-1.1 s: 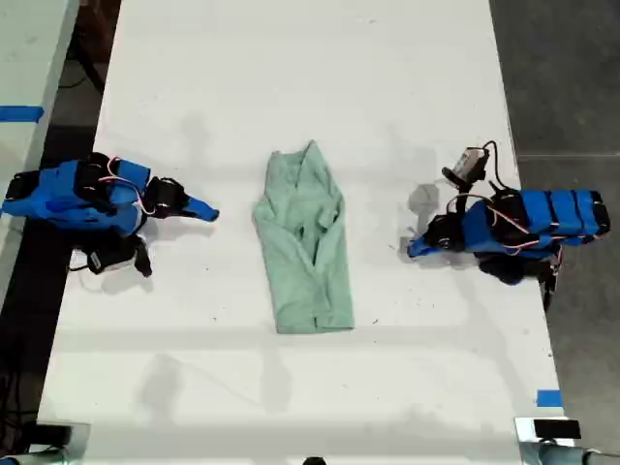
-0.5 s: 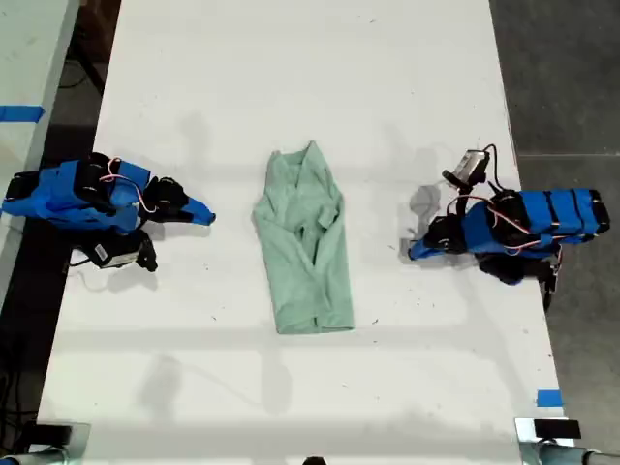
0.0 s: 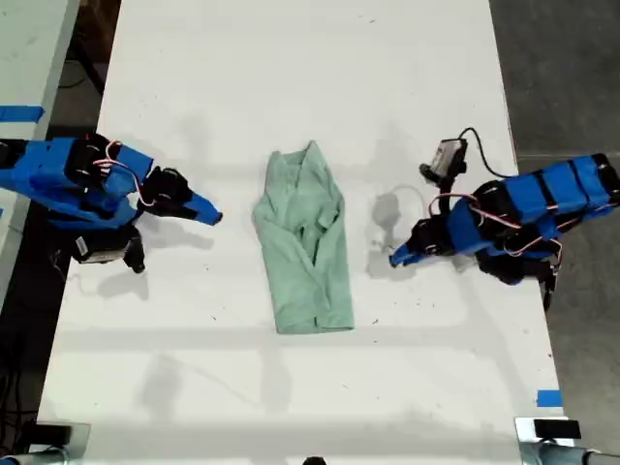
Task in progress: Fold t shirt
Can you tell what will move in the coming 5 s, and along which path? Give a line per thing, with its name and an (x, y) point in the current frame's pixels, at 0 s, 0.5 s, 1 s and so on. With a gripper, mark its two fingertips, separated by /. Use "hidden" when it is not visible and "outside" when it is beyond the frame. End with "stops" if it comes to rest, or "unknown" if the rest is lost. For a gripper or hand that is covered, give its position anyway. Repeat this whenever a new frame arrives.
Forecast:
green t-shirt: (305, 241) (305, 241) (306, 241) (306, 241) (305, 241) (303, 241) (303, 223) (305, 201) (306, 195) stops
robot's left gripper: (222, 225)/(222, 225) (275, 301)/(289, 307) (286, 309)/(302, 315) (286, 313)/(304, 319) (265, 308)/(278, 313) (264, 306)/(265, 306) (279, 296)/(279, 296) (289, 171)/(290, 171) (263, 153)/(275, 152) (221, 148)/(221, 148) (215, 222)/(215, 222)
robot's right gripper: (398, 261)/(404, 262) (349, 299)/(370, 296) (343, 304)/(352, 303) (343, 304)/(344, 304) (339, 307)/(340, 307) (334, 309)/(335, 309) (314, 296)/(315, 296) (310, 173)/(311, 173) (367, 148)/(396, 156) (417, 175)/(418, 175) (413, 244)/(415, 244)

